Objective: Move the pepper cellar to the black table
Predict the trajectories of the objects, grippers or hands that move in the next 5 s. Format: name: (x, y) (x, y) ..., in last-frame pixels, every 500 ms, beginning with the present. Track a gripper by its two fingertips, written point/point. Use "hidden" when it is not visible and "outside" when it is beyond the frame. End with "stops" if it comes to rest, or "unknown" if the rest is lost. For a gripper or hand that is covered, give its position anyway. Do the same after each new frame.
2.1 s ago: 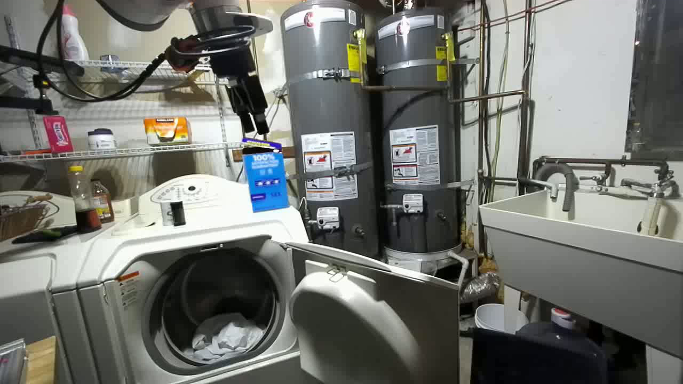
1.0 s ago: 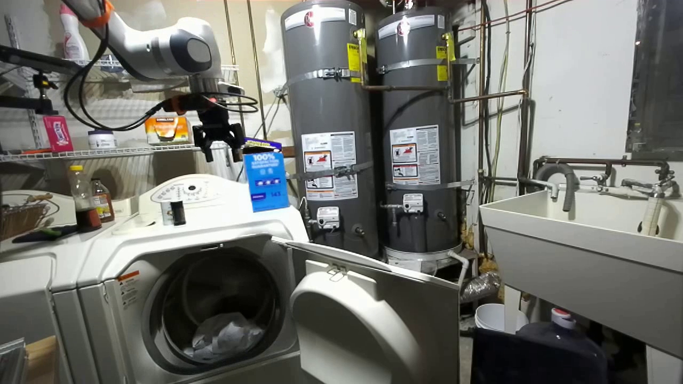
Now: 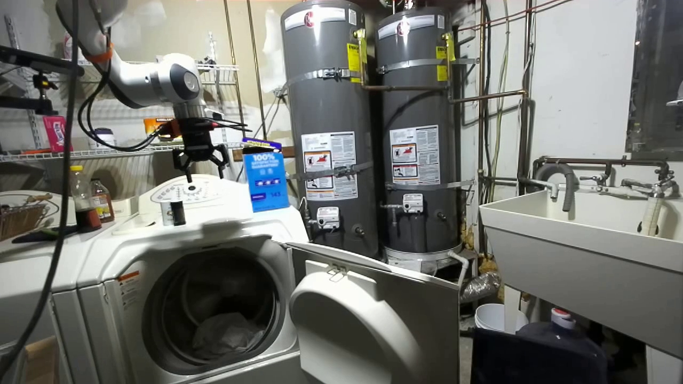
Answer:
black pepper shaker: (178, 212) (178, 212) (178, 212) (178, 212) (178, 212) (178, 212) (178, 212) (179, 212) (182, 209) (184, 201) (196, 196)
gripper: (221, 178)/(193, 182) (231, 184)/(204, 191) (203, 180)/(180, 188) (184, 184)/(160, 192) (186, 194)/(162, 200) (188, 201)/(165, 205) (191, 203)/(169, 208) (188, 203)/(171, 208) (186, 205)/(176, 208) (188, 191)/(177, 194) (191, 190)/(179, 193)

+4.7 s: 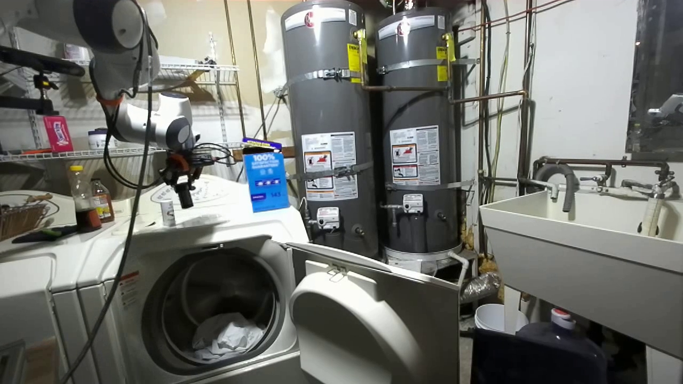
black pepper shaker: (185, 195) (206, 196) (226, 197) (245, 196) (276, 204) (326, 229) (331, 244) (373, 277) (428, 317) (501, 362) hidden
gripper: (189, 188)/(177, 191) (191, 190)/(178, 193) (225, 191)/(212, 193) (247, 188)/(235, 190) (286, 185)/(274, 186) (329, 220)/(318, 218) (335, 234)/(325, 230) (392, 292)/(383, 277) (417, 301)/(409, 284) (543, 366)/(522, 339) (560, 382)/(542, 358)

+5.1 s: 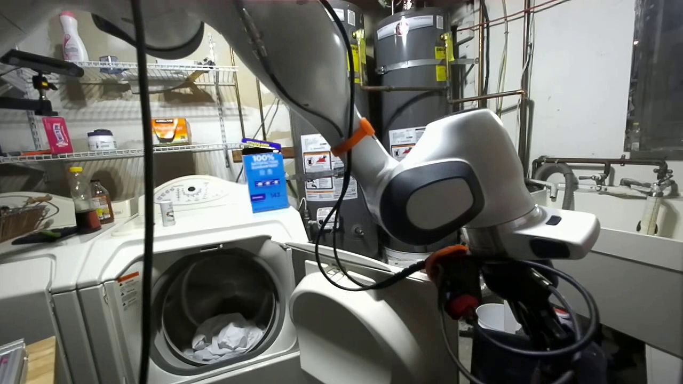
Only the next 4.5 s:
black pepper shaker: hidden hidden hidden hidden (559, 366) (538, 373) stops
gripper: (567, 383)/(548, 360) outside/(566, 364) (590, 378)/(568, 361) (600, 371)/(576, 354) (562, 353)/(541, 340) (545, 366)/(526, 352) (548, 371)/(522, 350) (555, 368)/(518, 339) (576, 323)/(532, 300) (588, 247)/(536, 236)

